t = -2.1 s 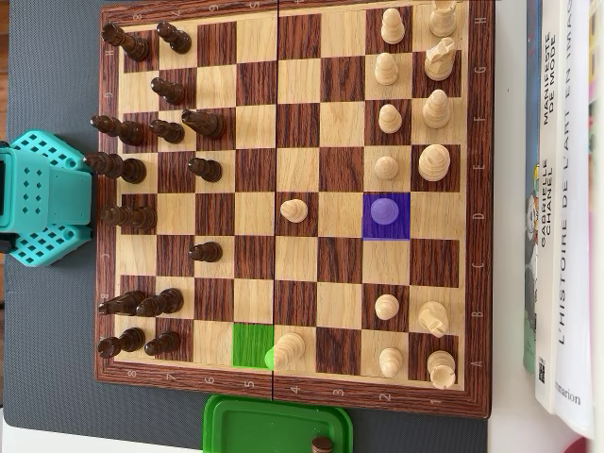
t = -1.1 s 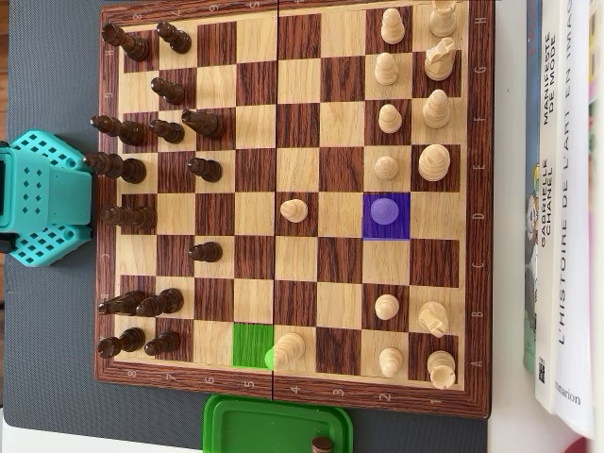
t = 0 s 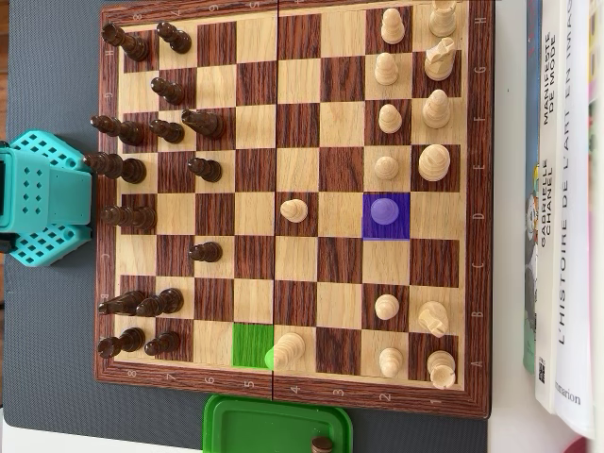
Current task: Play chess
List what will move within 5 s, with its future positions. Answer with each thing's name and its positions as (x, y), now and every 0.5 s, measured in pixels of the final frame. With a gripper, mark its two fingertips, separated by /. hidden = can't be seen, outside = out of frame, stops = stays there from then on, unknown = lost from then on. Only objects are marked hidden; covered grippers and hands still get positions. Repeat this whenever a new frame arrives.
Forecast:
gripper: outside outside outside outside outside (229, 133)/(229, 182) (249, 168)/(251, 212) (298, 196)/(299, 238) (352, 203)/(354, 243) (378, 173)/(383, 212) (382, 183)/(386, 220)

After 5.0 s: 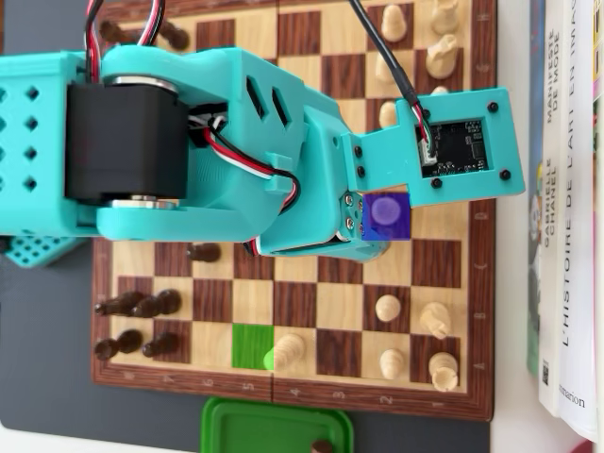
white chess bishop: (384, 210) (384, 210) (386, 212) (388, 213) (388, 212) (388, 211) (381, 218) (349, 249) (274, 328) hidden hidden
gripper: (382, 183)/(386, 220) (383, 194)/(386, 229) (390, 199)/(393, 234) (389, 199)/(390, 212) (389, 199)/(390, 210) (389, 199)/(390, 207) (392, 198)/(393, 206) (355, 222)/(355, 230) (310, 301)/(309, 309) (280, 326)/(279, 335) (257, 301)/(256, 309)

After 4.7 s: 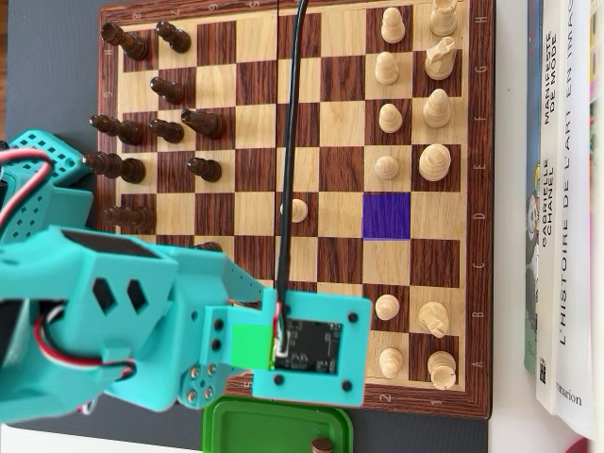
white chess bishop: hidden hidden (230, 344) (239, 344) (241, 344) (242, 349) stops
gripper: (275, 311)/(274, 319) (243, 307)/(242, 315) (229, 337)/(227, 345) (239, 342)/(237, 349) (240, 343)/(238, 350) (246, 351)/(244, 359) (246, 351)/(244, 359) (246, 351)/(244, 359) (245, 347)/(244, 355) (246, 347)/(243, 357) (246, 346)/(241, 367)

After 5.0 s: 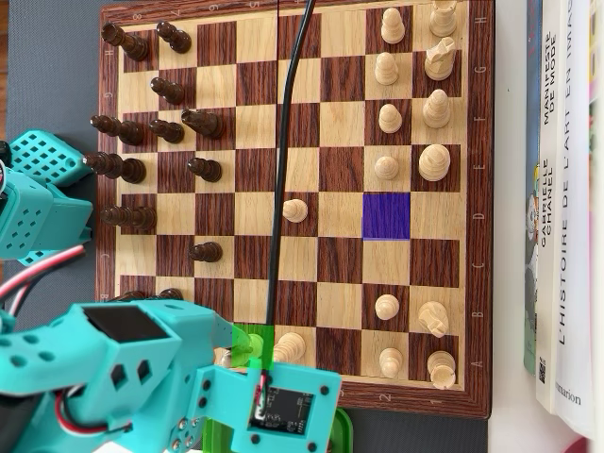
gripper: (246, 346)/(241, 367) (250, 344)/(245, 367) (233, 369)/(226, 395) (226, 298)/(220, 330) (253, 195)/(247, 235) (17, 83)/(10, 147) outside outside outside outside outside

